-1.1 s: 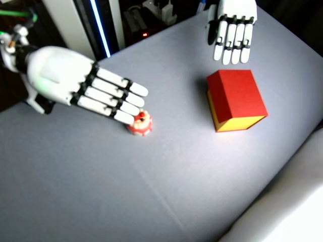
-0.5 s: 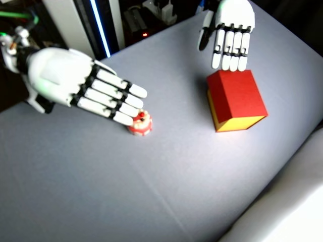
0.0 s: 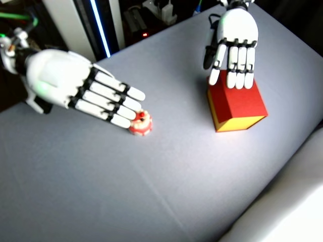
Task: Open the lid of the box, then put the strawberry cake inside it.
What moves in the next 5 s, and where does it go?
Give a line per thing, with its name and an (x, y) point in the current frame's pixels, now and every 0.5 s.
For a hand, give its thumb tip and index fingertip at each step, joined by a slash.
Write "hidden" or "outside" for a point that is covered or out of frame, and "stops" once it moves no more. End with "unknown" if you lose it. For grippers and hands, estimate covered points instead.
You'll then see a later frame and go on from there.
red and yellow lidded box: (236, 101) (236, 101) (236, 100) (236, 98) (245, 92) (249, 92) (234, 103) stops
strawberry cake: (140, 123) (140, 123) (140, 123) (140, 123) (140, 123) (140, 123) (140, 123) (140, 123) hidden hidden (201, 99)
left robot hand: (115, 79)/(144, 97) (115, 79)/(145, 98) (114, 80)/(144, 99) (114, 80)/(142, 100) (114, 79)/(142, 100) (115, 82)/(143, 101) (120, 90)/(148, 104) (134, 107)/(158, 113) (142, 111)/(155, 116) (168, 96)/(182, 96) (204, 84)/(221, 83)
right robot hand: (206, 69)/(212, 84) (211, 79)/(219, 98) (212, 77)/(225, 99) (221, 64)/(249, 84) (247, 56)/(293, 65) (259, 54)/(307, 54) (239, 49)/(270, 53) (223, 42)/(239, 56) (216, 42)/(234, 57) (213, 40)/(229, 57) (214, 41)/(230, 58)

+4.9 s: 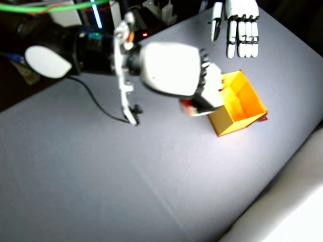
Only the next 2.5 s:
strawberry cake: (195, 102) (226, 90) (236, 89) (240, 106) (238, 109) (237, 110)
left robot hand: (198, 87)/(215, 86) (230, 76)/(249, 74) (239, 76)/(260, 76) (242, 80)/(283, 75) (240, 64)/(278, 54) (203, 46)/(231, 48)
right robot hand: (213, 41)/(230, 57) (214, 44)/(230, 59) (213, 45)/(230, 62) (213, 46)/(230, 63) (211, 44)/(229, 60) (216, 36)/(237, 48)

